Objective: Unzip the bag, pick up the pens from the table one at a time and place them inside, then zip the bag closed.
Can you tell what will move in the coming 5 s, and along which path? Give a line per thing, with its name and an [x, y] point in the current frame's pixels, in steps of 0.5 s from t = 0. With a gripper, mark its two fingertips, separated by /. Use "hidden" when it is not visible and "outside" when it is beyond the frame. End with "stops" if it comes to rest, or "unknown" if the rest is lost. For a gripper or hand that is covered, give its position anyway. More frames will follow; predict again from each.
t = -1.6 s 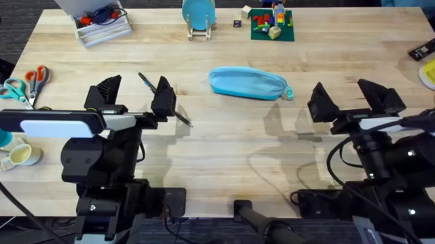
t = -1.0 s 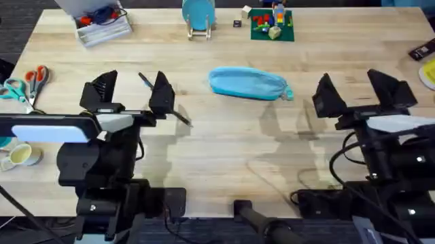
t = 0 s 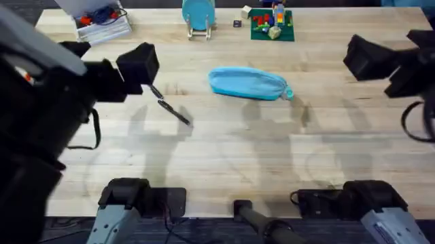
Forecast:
robot's left gripper: [89, 43]/[140, 43] [101, 35]/[148, 35] [121, 36]/[162, 36] [131, 47]/[168, 46] [138, 49]/[173, 49] [154, 27]/[181, 41] [166, 22]/[184, 39] [173, 27]/[186, 41] [175, 12]/[187, 38] [189, 20]/[197, 45] [199, 33]/[203, 54]
robot's right gripper: [358, 36]/[410, 32] [340, 47]/[384, 46] [331, 54]/[371, 55] stops

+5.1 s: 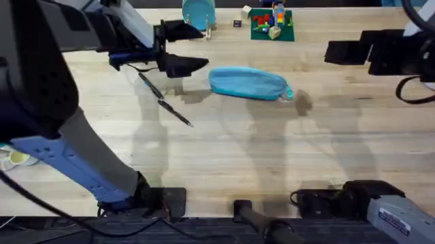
robot's left gripper: [202, 36]/[206, 57] [209, 54]/[212, 70] [220, 60]/[222, 79] [221, 61]/[223, 80] [222, 70]/[222, 70] stops
robot's right gripper: [331, 51]/[372, 52] [331, 51]/[372, 52] [331, 51]/[372, 52] [331, 51]/[372, 52] [331, 51]/[372, 52] [331, 55]/[371, 55] [322, 75]/[359, 73] [303, 90]/[333, 84] [294, 96]/[320, 88] [282, 98]/[306, 89] [280, 91]/[303, 82]

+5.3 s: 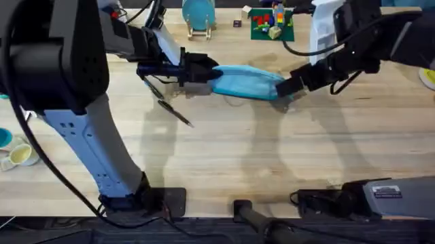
robot's right gripper: [280, 92]/[304, 83] [283, 93]/[299, 87] [291, 90]/[291, 90] [291, 88]/[292, 88] [301, 70]/[301, 70] [306, 47]/[306, 47] [291, 44]/[291, 44] [281, 51]/[300, 38] [277, 56]/[304, 33] [288, 73]/[311, 47] [300, 74]/[321, 55]

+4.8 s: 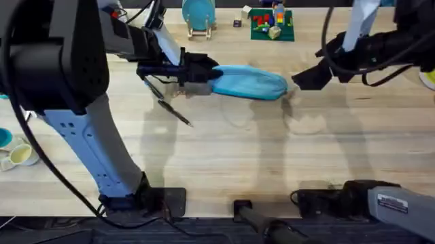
robot's right gripper: [293, 75]/[315, 54] [309, 82]/[329, 65] [306, 91]/[322, 75] [299, 92]/[313, 77] [284, 97]/[295, 81] [281, 94]/[291, 78] [280, 93]/[290, 78] [278, 94]/[286, 81] [279, 92]/[285, 82] [282, 89]/[282, 88] [284, 90]/[284, 90]

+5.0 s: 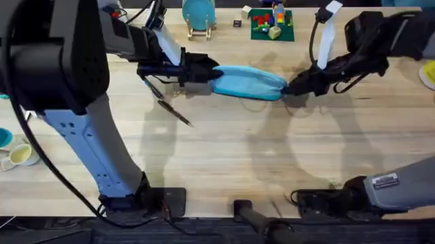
light blue zippered pencil bag: [248, 83] [251, 83] [251, 82] [250, 81] [249, 79] [248, 78] [247, 78] [246, 77] stops
robot's right gripper: [284, 90]/[284, 90] [293, 84]/[293, 84] [292, 84]/[292, 84] [288, 77]/[288, 77] [285, 69]/[285, 69] [287, 73]/[288, 73] [280, 72]/[280, 72] [275, 67]/[275, 67] [277, 70]/[277, 70] [273, 62]/[273, 62] [263, 60]/[264, 60]

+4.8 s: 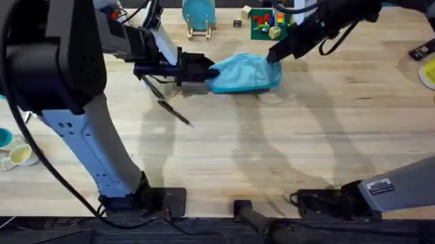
robot's right gripper: [268, 58]/[268, 58] [258, 61]/[258, 61] [253, 68]/[254, 68] [240, 76]/[258, 62] [241, 74]/[259, 61] [271, 51]/[293, 36] [297, 43]/[325, 26] [312, 42]/[348, 24] [320, 60]/[358, 44] [301, 87]/[333, 80] [299, 82]/[330, 77]

